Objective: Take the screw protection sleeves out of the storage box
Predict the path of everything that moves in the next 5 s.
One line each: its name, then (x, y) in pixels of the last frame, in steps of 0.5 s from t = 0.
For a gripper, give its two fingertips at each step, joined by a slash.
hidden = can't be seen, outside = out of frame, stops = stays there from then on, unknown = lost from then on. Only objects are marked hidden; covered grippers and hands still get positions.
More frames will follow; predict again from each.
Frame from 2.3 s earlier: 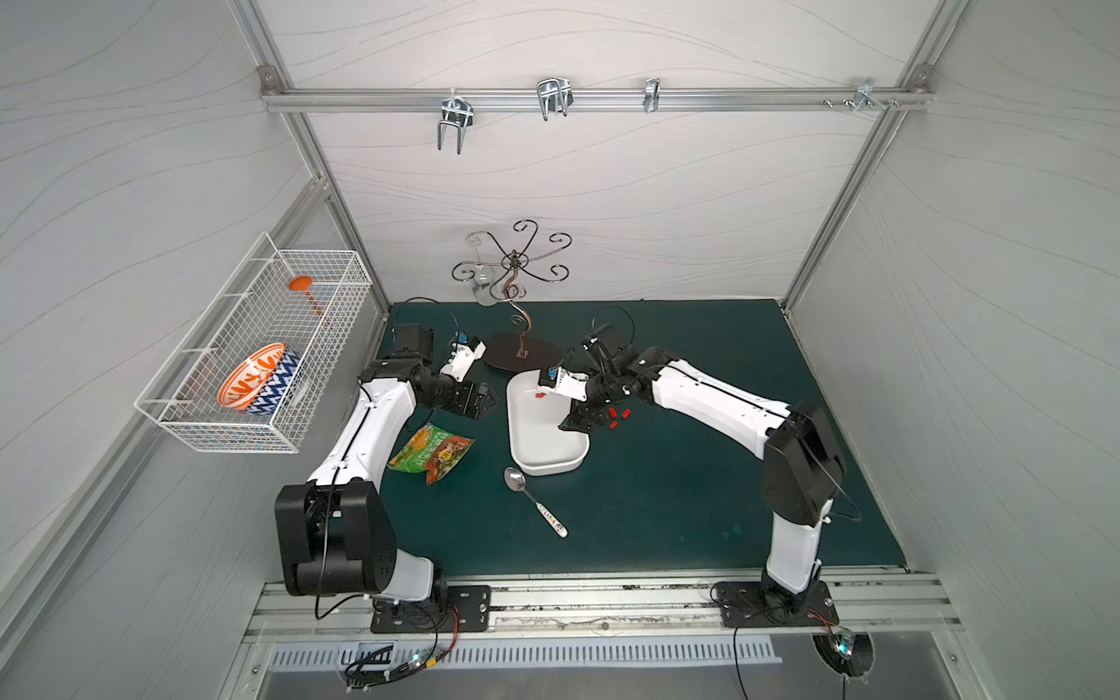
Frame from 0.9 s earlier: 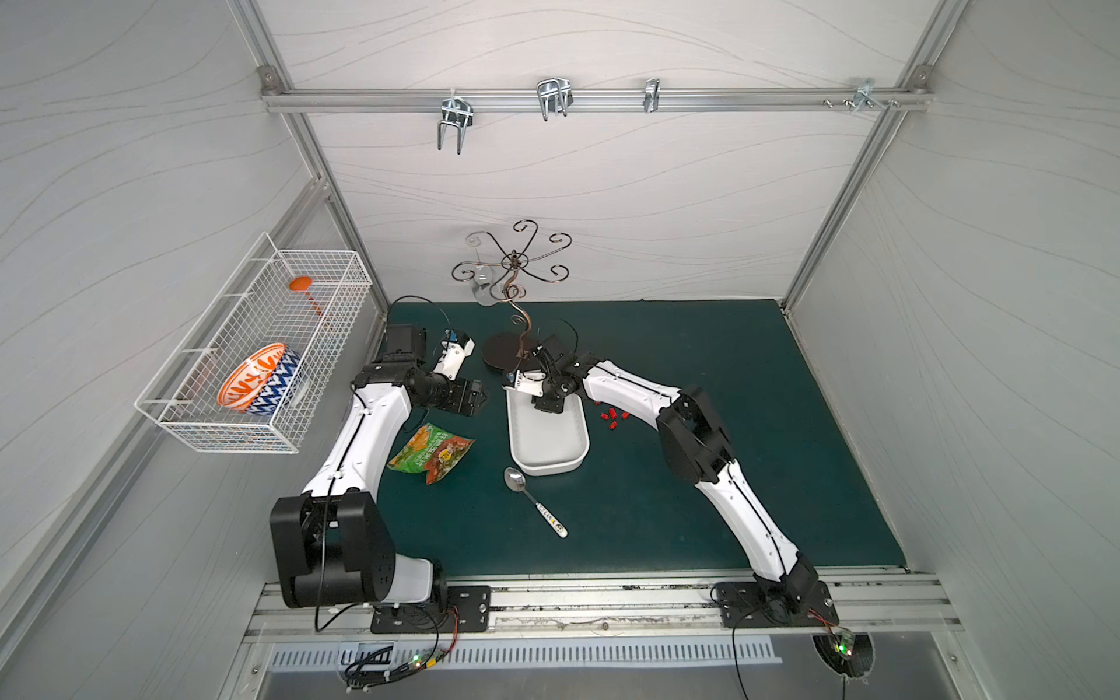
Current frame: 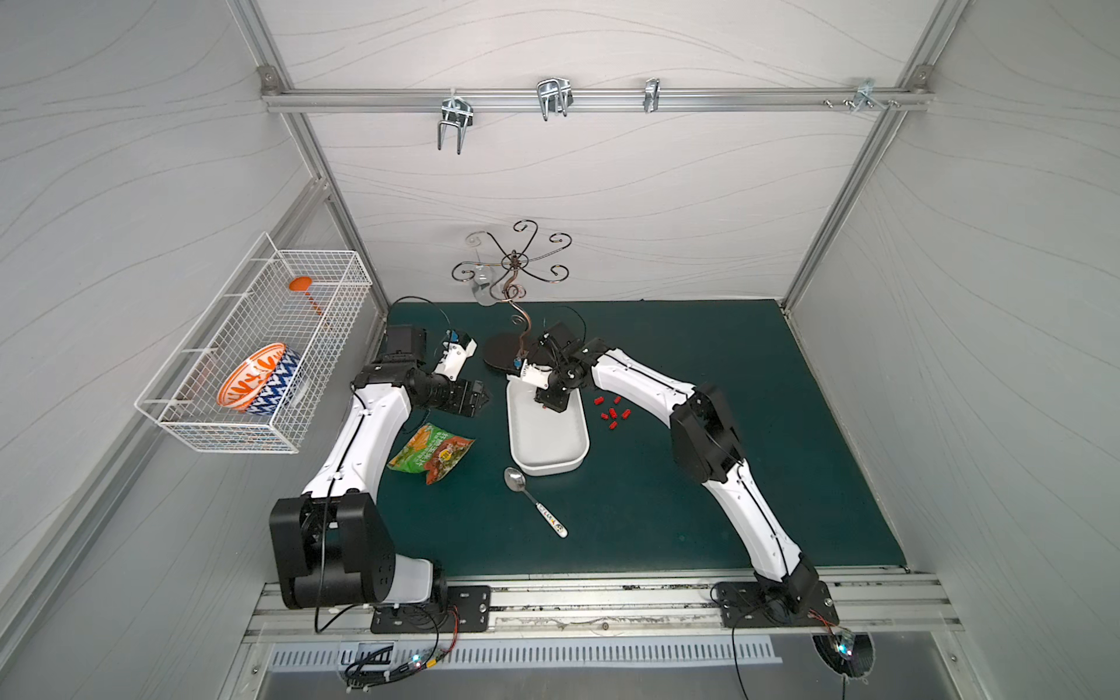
red screw sleeve: hidden (543, 402) (539, 397) hidden hidden hidden (597, 376) (627, 404) stops
robot's left gripper: (460, 393)/(491, 401) (463, 394)/(493, 402) (473, 394)/(503, 405) (476, 394)/(505, 406) (476, 395)/(505, 407) (476, 394)/(505, 406) (507, 399)/(533, 417) (514, 402)/(540, 423) (513, 402)/(539, 424) (492, 403)/(519, 422) (476, 403)/(504, 421)
robot's right gripper: (538, 399)/(538, 399) (542, 404)/(545, 388) (543, 415)/(546, 398) (540, 411)/(542, 395) (539, 405)/(539, 402) (540, 395)/(540, 395) (621, 375)/(622, 375) (627, 407)/(629, 406) (620, 404)/(629, 395) (587, 397)/(594, 380) (535, 413)/(542, 395)

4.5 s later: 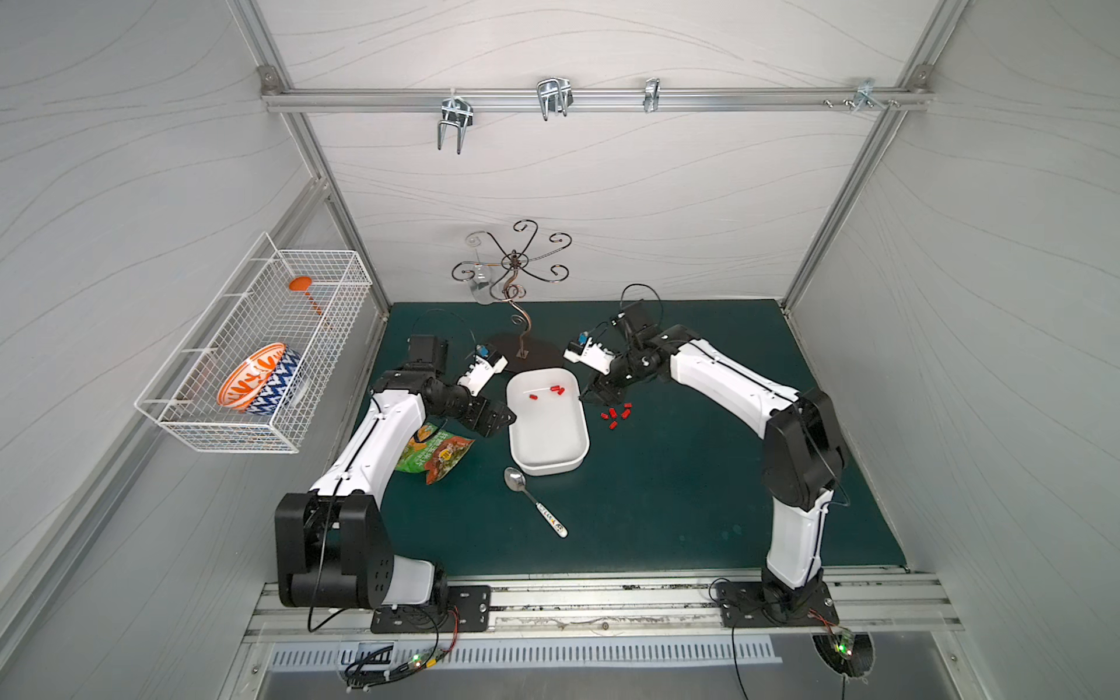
red screw sleeve: (534, 395) hidden hidden hidden hidden hidden (615, 360) (632, 387) (624, 390) hidden hidden
robot's left gripper: (489, 402)/(516, 421) (476, 403)/(504, 421) (473, 397)/(502, 416) (472, 396)/(502, 415) (472, 395)/(501, 414) (476, 395)/(505, 414) (504, 401)/(528, 425) (524, 404)/(544, 432) (524, 402)/(544, 431) (522, 402)/(542, 432) (495, 402)/(518, 429)
robot's right gripper: (582, 400)/(588, 383) (535, 412)/(541, 395) (530, 403)/(536, 390) (531, 400)/(535, 389) (530, 395)/(531, 394) (536, 369)/(536, 369) (616, 357)/(616, 357) (635, 390)/(635, 390) (623, 398)/(627, 395) (624, 390)/(633, 382) (583, 397)/(589, 380)

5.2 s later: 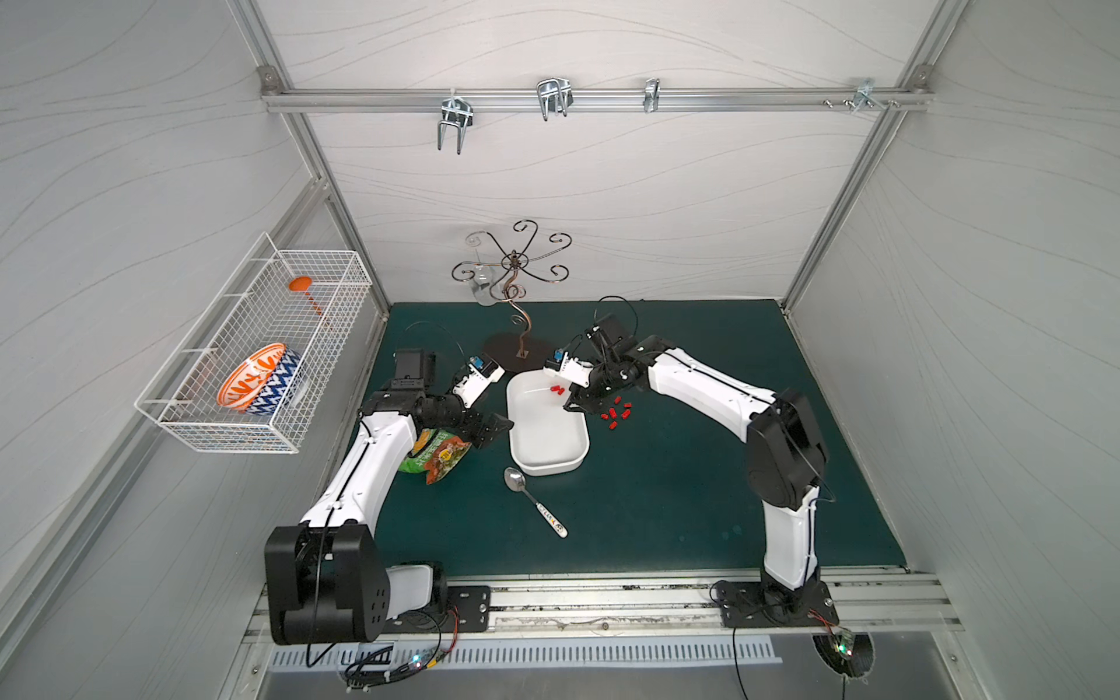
robot's right gripper: (567, 408)/(572, 390) (547, 402)/(551, 388) (546, 393)/(550, 381) (548, 393)/(551, 384) (548, 401)/(551, 394) (550, 398)/(554, 386) (553, 395)/(558, 381) (555, 401)/(559, 390) (545, 403)/(549, 394) (560, 398)/(562, 382) (565, 403)/(565, 387)

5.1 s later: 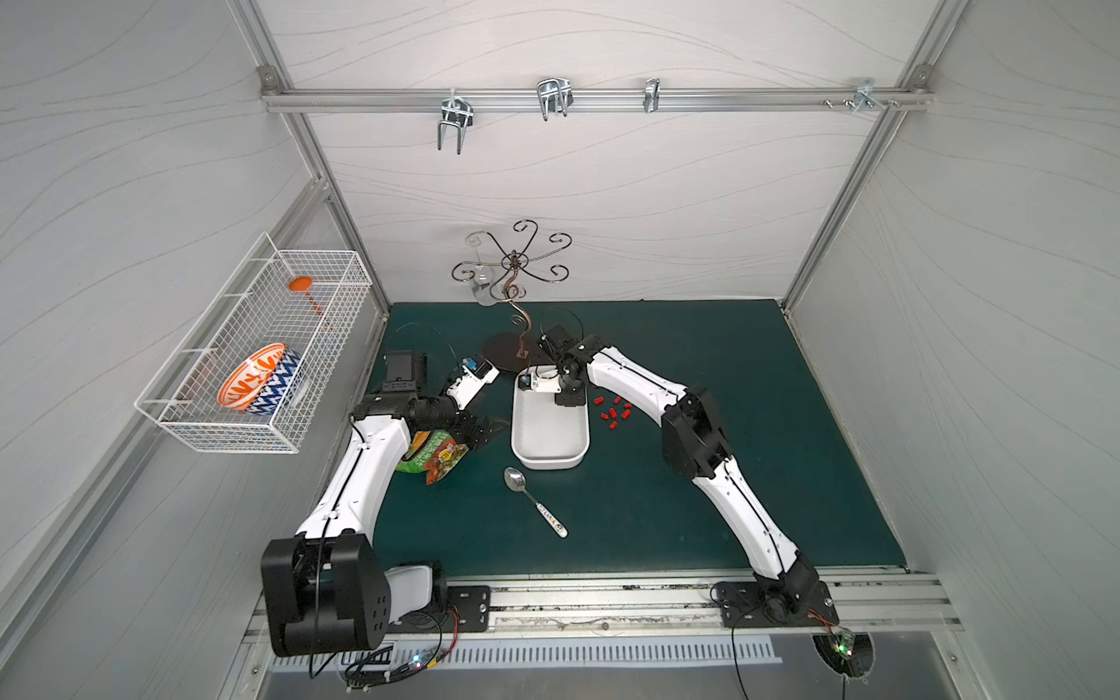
red screw sleeve: hidden hidden hidden (560, 369) (617, 380) (639, 401) stops
robot's left gripper: (485, 400)/(509, 427) (484, 400)/(508, 427) (484, 402)/(508, 428) (490, 400)/(512, 426) (517, 398)/(537, 427) (525, 408)/(544, 438) (524, 408)/(543, 439) (522, 410)/(540, 443) (492, 407)/(514, 435) (492, 414)/(512, 443) (491, 439)/(508, 461)
robot's right gripper: (565, 401)/(564, 387) (565, 396)/(564, 390) (557, 396)/(557, 395) (557, 367)/(557, 367) (622, 383)/(622, 383) (636, 394)/(636, 394) (628, 406)/(634, 400) (625, 388)/(632, 378) (559, 412)/(565, 397) (562, 409)/(569, 397) (566, 399)/(574, 388)

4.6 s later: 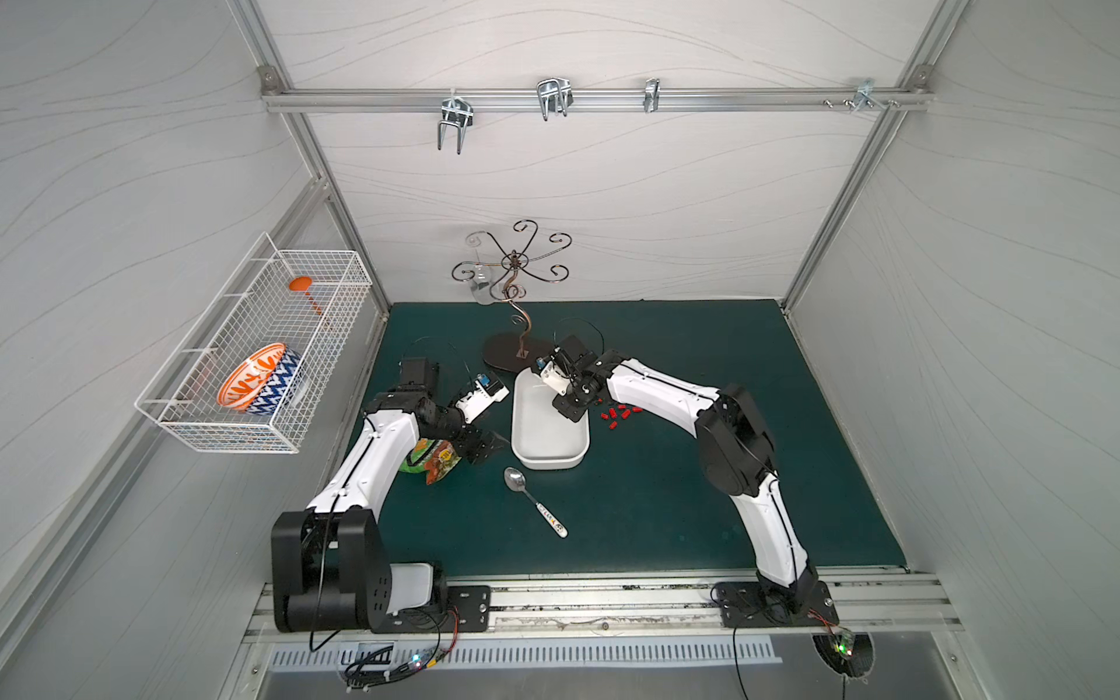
robot's left gripper: (490, 419)/(509, 447) (495, 444)/(509, 465) (526, 456)/(535, 477) (512, 446)/(524, 471) (510, 439)/(523, 467) (510, 440)/(523, 468) (510, 441)/(522, 469) (507, 439)/(522, 464) (511, 439)/(526, 463) stops
robot's right gripper: (561, 410)/(569, 398) (571, 392)/(580, 381) (582, 399)/(591, 389) (560, 409)/(567, 399) (563, 397)/(568, 391) (567, 396)/(573, 390) (564, 398)/(569, 393) (592, 382)/(606, 371) (587, 413)/(601, 406) stops

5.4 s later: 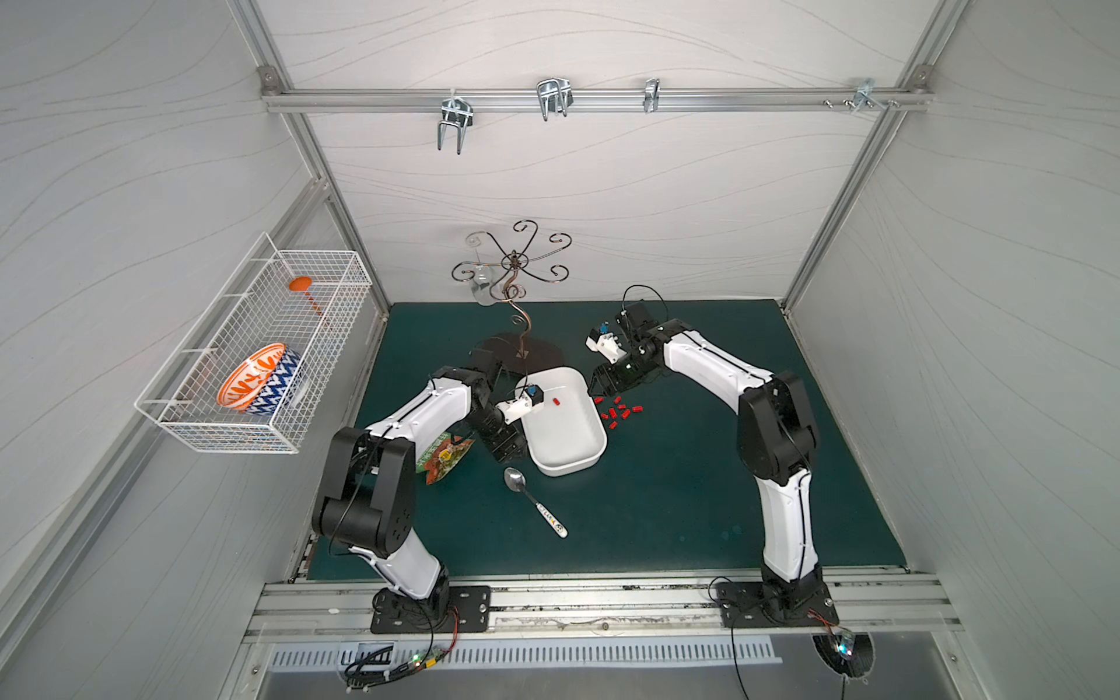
red screw sleeve: (557, 401) hidden hidden hidden hidden (560, 369) (621, 373) (639, 392) (638, 403) stops
robot's left gripper: (509, 435)/(526, 459) (488, 424)/(509, 446) (485, 419)/(507, 440) (487, 420)/(508, 442) (488, 419)/(509, 441) (495, 415)/(516, 437) (525, 391)/(546, 414) (524, 390)/(546, 414) (522, 391)/(543, 416) (484, 387)/(512, 406) (450, 379)/(488, 397)
robot's right gripper: (590, 394)/(605, 387) (558, 417)/(571, 400) (545, 420)/(556, 407) (546, 413)/(557, 401) (548, 404)/(551, 402) (550, 384)/(551, 384) (622, 365)/(623, 365) (637, 396)/(640, 395) (632, 395)/(643, 390) (650, 372)/(675, 358) (713, 365)/(751, 354)

